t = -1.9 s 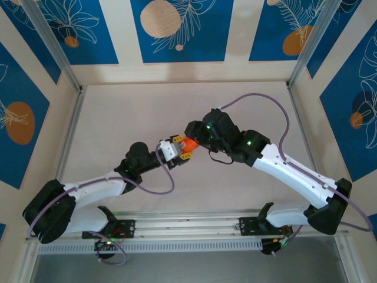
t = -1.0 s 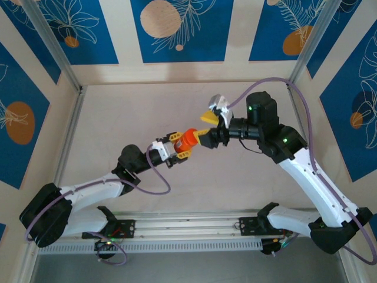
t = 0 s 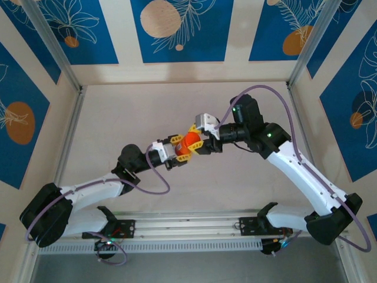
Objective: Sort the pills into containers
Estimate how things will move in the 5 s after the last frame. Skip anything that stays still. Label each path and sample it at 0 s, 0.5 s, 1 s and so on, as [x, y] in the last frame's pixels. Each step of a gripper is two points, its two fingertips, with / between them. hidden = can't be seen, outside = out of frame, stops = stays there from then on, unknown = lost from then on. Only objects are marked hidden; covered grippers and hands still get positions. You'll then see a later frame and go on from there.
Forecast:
robot's right gripper: [189, 146]/[189, 135] [184, 135]/[192, 132] [198, 124]/[208, 126] [198, 137]/[207, 121] [193, 151]/[191, 129] [190, 156]/[187, 138] [186, 150]/[185, 138] [184, 148]/[189, 135] [190, 155]/[193, 136] [189, 155]/[190, 138] [190, 155]/[190, 143]

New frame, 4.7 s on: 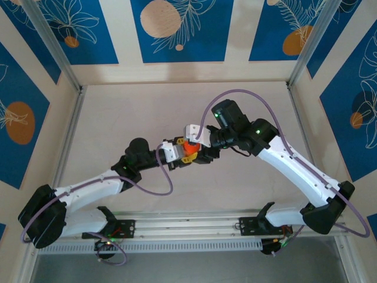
orange pill bottle: [190, 147] [192, 146] [194, 144] [202, 134] [214, 120] [218, 117] [214, 116] stops
robot's left gripper: [192, 143]/[196, 155] [193, 144]/[196, 156] [193, 143]/[197, 154] [187, 132]/[197, 156] [155, 126]/[176, 140] [132, 132]/[155, 136] [134, 136]/[156, 138] [133, 136]/[156, 139] [129, 141]/[151, 141] [128, 144]/[149, 143] [128, 145]/[149, 144]
robot's right gripper: [190, 157]/[191, 141] [190, 155]/[190, 143] [192, 152]/[193, 140] [197, 142]/[201, 131] [213, 121]/[221, 114] [215, 121]/[223, 116] [210, 116]/[218, 112] [206, 117]/[220, 111] [202, 120]/[213, 113] [185, 132]/[193, 124] [182, 139]/[191, 132]

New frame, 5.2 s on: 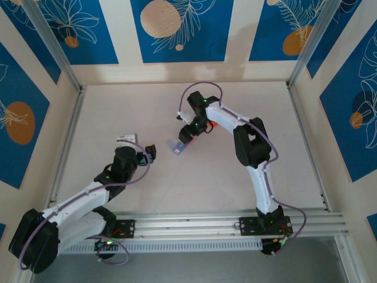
robot's left gripper: [129, 146]/[150, 145] [130, 146]/[150, 145] [130, 146]/[150, 145] [133, 145]/[153, 143] [146, 143]/[156, 140] [153, 145]/[161, 141] [156, 145]/[164, 141] [165, 145]/[171, 142] [166, 150]/[173, 148] [166, 151]/[174, 150] [167, 152]/[176, 152]

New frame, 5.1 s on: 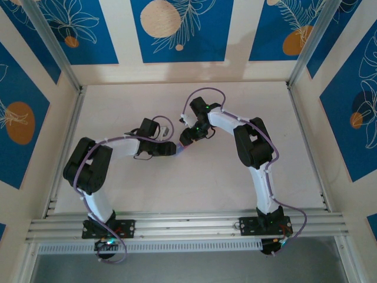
robot's left gripper: [167, 152]/[176, 152] [168, 153]/[175, 152] [166, 150]/[174, 150] [162, 136]/[171, 136] [147, 135]/[158, 136] [118, 140]/[140, 142] [108, 146]/[130, 145] [107, 148]/[128, 146] [106, 148]/[128, 144] [102, 144]/[126, 141] [108, 147]/[130, 148]
robot's right gripper: [183, 144]/[191, 141] [184, 144]/[191, 141] [185, 144]/[192, 141] [191, 138]/[202, 136] [193, 136]/[204, 132] [218, 148]/[232, 141] [242, 144]/[263, 145] [250, 130]/[269, 135] [233, 138]/[252, 135] [237, 130]/[255, 128] [237, 130]/[255, 129]

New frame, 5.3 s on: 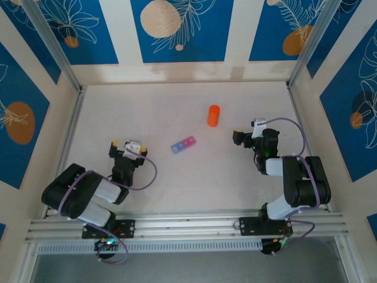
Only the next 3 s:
robot's left gripper: [118, 142]/[139, 146] [116, 137]/[137, 141] [111, 128]/[132, 130] [113, 135]/[134, 136] stops

